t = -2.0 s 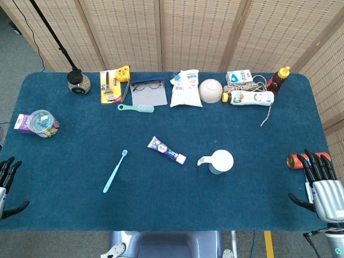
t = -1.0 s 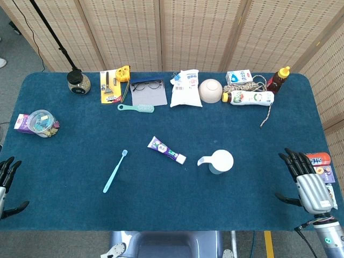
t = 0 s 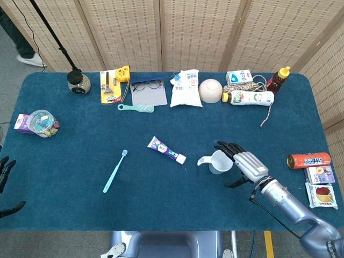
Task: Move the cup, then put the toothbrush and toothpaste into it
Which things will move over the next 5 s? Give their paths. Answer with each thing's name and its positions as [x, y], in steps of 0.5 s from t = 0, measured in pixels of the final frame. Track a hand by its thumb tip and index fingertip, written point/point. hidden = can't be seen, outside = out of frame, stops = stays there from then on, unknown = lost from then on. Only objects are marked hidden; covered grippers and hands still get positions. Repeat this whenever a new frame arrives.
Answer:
white plastic cup: [219, 162] [219, 163] [217, 166] [202, 172] [177, 181] [157, 185] [151, 184] [148, 179] stops
left robot hand: [25, 202]/[16, 161] [27, 202]/[18, 160] [27, 202]/[19, 160] [27, 202]/[18, 160] [25, 202]/[16, 160] [23, 202]/[13, 160] [23, 202]/[12, 160] [23, 202]/[13, 160] [25, 201]/[15, 160] [33, 196]/[28, 157] [56, 185]/[66, 152]
right robot hand: [225, 185]/[214, 147] [222, 179]/[214, 148] [218, 179]/[211, 156] [203, 185]/[195, 162] [180, 193]/[169, 170] [161, 197]/[149, 174] [154, 196]/[142, 172] [158, 189]/[140, 160] [175, 180]/[155, 150] [213, 160]/[202, 130] [252, 181]/[252, 148]

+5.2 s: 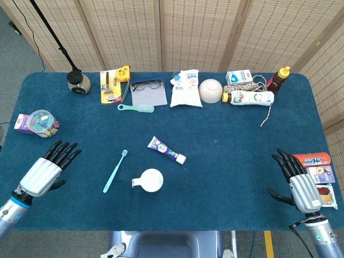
light blue toothbrush: [115, 171] [115, 171] [115, 171] [115, 171] [115, 171] [115, 171] [115, 167] [115, 161] [113, 159] [114, 171] [131, 185]
left robot hand: [65, 181]/[81, 150] [97, 173]/[114, 162] [109, 176]/[125, 168] [112, 180]/[127, 173] [113, 181]/[126, 176] [114, 181]/[125, 176] [112, 176]/[123, 170] [110, 170]/[119, 163] [107, 167]/[114, 159] [108, 176]/[114, 171] [123, 190]/[131, 184]
right robot hand: [268, 189]/[272, 155] [267, 190]/[270, 155] [266, 189]/[270, 155] [267, 189]/[272, 155] [267, 189]/[272, 155] [266, 190]/[271, 156] [265, 191]/[269, 156] [264, 192]/[267, 157] [262, 193]/[265, 158] [261, 193]/[263, 159] [260, 193]/[262, 159]

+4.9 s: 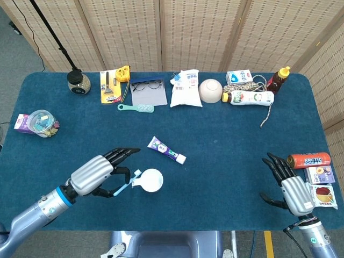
light blue toothbrush: [127, 183] [143, 188] [149, 182] [159, 179] [156, 175] stops
purple toothpaste tube: [166, 150] [166, 150] [166, 150] [166, 150] [166, 150] [166, 150] [166, 150] [166, 150] [162, 156] [157, 151] [148, 141]
left robot hand: [120, 189]/[127, 183] [136, 194]/[144, 187] [147, 191]/[157, 181] [143, 186]/[160, 156] [132, 156]/[146, 128] [141, 151]/[157, 128] [153, 159]/[173, 137] [160, 162]/[182, 141] [161, 161]/[171, 153] [156, 156]/[164, 149] [145, 147]/[152, 138]
right robot hand: [260, 193]/[262, 159] [261, 193]/[263, 159] [261, 193]/[263, 159] [261, 193]/[262, 159] [260, 193]/[261, 159] [262, 188]/[264, 154] [263, 187]/[267, 153] [264, 185]/[268, 152] [264, 186]/[268, 152] [263, 187]/[266, 153] [261, 189]/[263, 155]

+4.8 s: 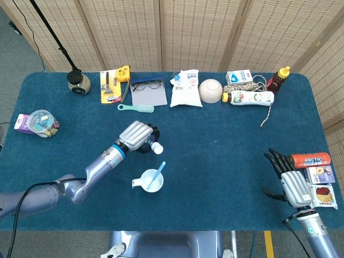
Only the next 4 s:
purple toothpaste tube: [151, 142] [143, 138] [139, 150] [139, 170] [143, 178] [149, 181] [154, 183] stops
left robot hand: [150, 149]/[156, 141] [138, 145]/[145, 135] [133, 157]/[140, 147] [133, 175]/[141, 166] [136, 183]/[145, 175] [139, 184]/[150, 175] [129, 175]/[144, 157] [79, 173]/[88, 141] [31, 184]/[25, 149]
right robot hand: [262, 188]/[264, 154] [260, 189]/[262, 156] [260, 190]/[262, 156] [261, 190]/[264, 155] [261, 190]/[264, 155] [261, 190]/[264, 156] [261, 191]/[263, 156] [266, 189]/[270, 154] [275, 186]/[282, 149]

